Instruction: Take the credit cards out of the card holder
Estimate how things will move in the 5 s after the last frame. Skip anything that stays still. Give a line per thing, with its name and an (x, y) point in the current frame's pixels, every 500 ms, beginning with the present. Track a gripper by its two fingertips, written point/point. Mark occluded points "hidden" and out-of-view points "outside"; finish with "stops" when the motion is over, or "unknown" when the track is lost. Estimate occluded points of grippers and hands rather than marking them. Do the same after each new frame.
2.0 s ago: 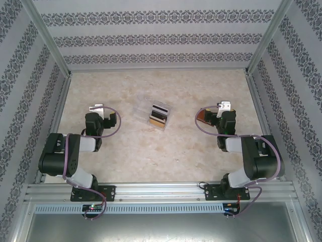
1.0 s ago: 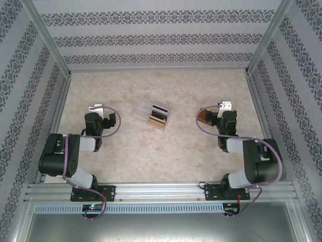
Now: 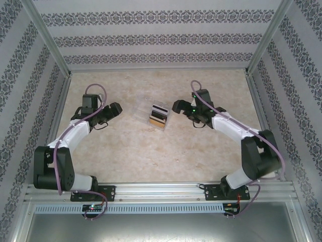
brown leather card holder: hidden hidden (207, 117) (207, 117) (207, 117) (197, 124) (187, 131) (185, 133) (183, 139) (184, 140) (175, 138)
robot's left gripper: (110, 115)/(120, 109) (128, 122)/(132, 119) (134, 119)/(136, 118) (133, 113)/(136, 111) (122, 108)/(131, 103) (117, 112)/(130, 106) (111, 113)/(126, 105) (109, 114)/(124, 107) (109, 116)/(124, 108) (117, 118)/(132, 111) (129, 121)/(141, 114)
robot's right gripper: (175, 108)/(188, 115) (162, 105)/(173, 112) (158, 102)/(169, 109) (161, 100)/(171, 107) (198, 104)/(210, 111) (193, 111)/(205, 117) (175, 127)/(186, 130) (174, 121)/(183, 123) (167, 133)/(175, 134) (186, 134)/(194, 137) (181, 135)/(187, 138)

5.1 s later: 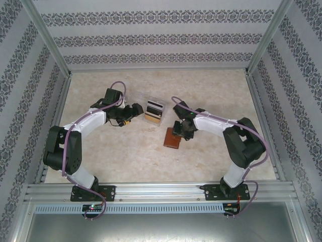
brown leather card holder: (173, 138) (164, 138) (164, 138) (164, 138) (164, 138) (164, 136) (164, 135) (163, 135) (162, 136) (160, 135) (157, 134)
robot's left gripper: (131, 121)/(143, 113) (144, 132)/(153, 127) (152, 136)/(158, 133) (155, 138)/(160, 135) (157, 139)/(162, 136) (160, 136)/(161, 136) (160, 135)/(161, 134) (159, 135)/(160, 134) (158, 136)/(159, 135) (149, 131)/(160, 126) (130, 122)/(145, 116)
robot's right gripper: (175, 135)/(182, 136) (168, 132)/(175, 134) (171, 138)/(175, 139) (171, 139)/(175, 140) (170, 139)/(174, 140) (171, 137)/(175, 138) (164, 133)/(170, 134) (166, 133)/(169, 134) (177, 135)/(181, 136) (173, 135)/(177, 136) (172, 132)/(173, 132)

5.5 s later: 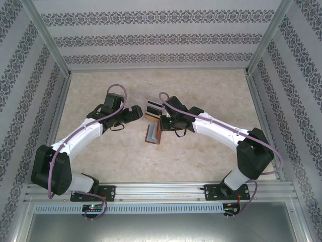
brown leather card holder: (153, 133) (155, 133) (160, 133) stops
robot's left gripper: (125, 119)/(140, 113) (131, 120)/(144, 115) (144, 129)/(152, 126) (149, 134)/(152, 133) (151, 135)/(153, 134) (153, 134)/(156, 133) (154, 135)/(158, 133) (150, 133)/(155, 131) (151, 135)/(157, 132) (153, 135)/(159, 132) (162, 134)/(168, 131)
robot's right gripper: (162, 126)/(163, 126) (173, 129)/(173, 129) (179, 131)/(180, 131) (179, 133)/(180, 133) (179, 134)/(180, 134) (179, 134)/(180, 134) (179, 134)/(180, 134) (179, 134)/(180, 134) (179, 134)/(180, 134) (179, 134)/(180, 134) (178, 132)/(182, 133)

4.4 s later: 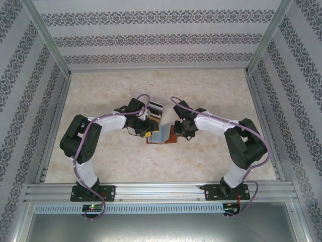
robot's left gripper: (153, 134)/(159, 131) (160, 134)/(167, 132) (170, 134)/(176, 131) (170, 134)/(171, 134) (163, 131)/(164, 130) (152, 130)/(154, 129) (152, 131)/(153, 130) stops
robot's right gripper: (179, 134)/(180, 134) (178, 134)/(181, 134) (181, 127)/(186, 129) (177, 129)/(178, 129) (170, 129)/(172, 129) (162, 126)/(165, 127) (161, 130)/(163, 130) (161, 131)/(164, 132) (161, 132)/(164, 133) (162, 132)/(162, 132) (166, 132)/(166, 132)

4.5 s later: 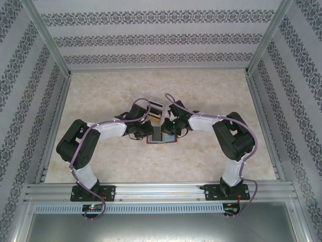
black credit card: (157, 134) (158, 134) (159, 134) (160, 134) (160, 134) (159, 134) (162, 133) (164, 127) (160, 118) (157, 109) (155, 103)
robot's left gripper: (152, 133)/(153, 133) (152, 133)/(153, 133) (153, 133)/(154, 132) (155, 134)/(156, 134) (155, 134)/(155, 134) (155, 134)/(156, 134) (152, 135)/(157, 133) (149, 125)/(158, 121) (154, 120)/(160, 114) (159, 108)/(159, 108) (157, 100)/(157, 100)
robot's right gripper: (162, 132)/(162, 132) (166, 132)/(166, 132) (164, 132)/(167, 133) (164, 132)/(166, 133) (162, 131)/(165, 133) (162, 132)/(163, 133) (167, 131)/(167, 131) (169, 124)/(169, 124) (164, 113)/(165, 113) (162, 107)/(162, 108) (160, 102)/(161, 104)

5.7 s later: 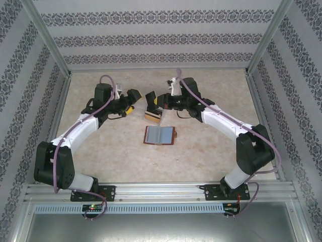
black credit card: (151, 101) (153, 103) (154, 106) (155, 108) (155, 108) (156, 107) (156, 107) hidden hidden hidden hidden
robot's left gripper: (135, 107)/(142, 97) (108, 115)/(119, 104) (106, 118)/(118, 107) (107, 118)/(119, 108) (110, 120)/(121, 109) (110, 120)/(121, 109) (110, 120)/(121, 109) (111, 121)/(121, 110) (111, 121)/(121, 110) (111, 123)/(122, 112) (111, 125)/(122, 114)
robot's right gripper: (155, 102)/(156, 102) (151, 106)/(152, 106) (153, 107)/(153, 107) (155, 106)/(155, 106) (156, 110)/(156, 110) (155, 110)/(157, 107) (149, 108)/(153, 105) (149, 115)/(152, 113) (154, 109)/(158, 107) (157, 113)/(167, 111) (154, 134)/(165, 134)

